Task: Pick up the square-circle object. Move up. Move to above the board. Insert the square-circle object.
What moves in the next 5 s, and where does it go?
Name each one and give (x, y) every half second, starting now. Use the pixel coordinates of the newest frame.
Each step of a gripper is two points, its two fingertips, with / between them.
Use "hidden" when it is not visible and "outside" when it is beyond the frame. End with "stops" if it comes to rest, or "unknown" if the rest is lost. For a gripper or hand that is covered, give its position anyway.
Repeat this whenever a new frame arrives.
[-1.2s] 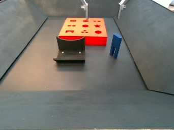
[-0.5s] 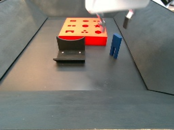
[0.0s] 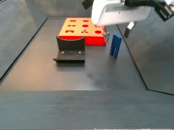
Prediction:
blue two-pronged square-circle peg: (116, 46) (115, 46) (116, 45) (116, 44) (119, 39) (126, 28) (136, 16) (143, 6) (143, 2) hidden hidden
gripper: (107, 41)/(124, 38) (110, 45)/(120, 42) (112, 43)/(120, 42) (113, 44)/(120, 42) (114, 37)/(122, 36) (122, 26)/(131, 24) (133, 11)/(143, 9) outside outside outside outside

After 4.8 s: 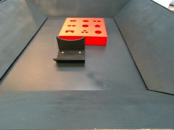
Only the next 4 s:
blue two-pronged square-circle peg: hidden hidden hidden hidden (98, 1) (98, 2) (97, 6) (98, 10) (97, 12)
gripper: outside outside outside outside outside outside (95, 2)/(95, 4) (97, 7)/(97, 9) (97, 8)/(97, 10)

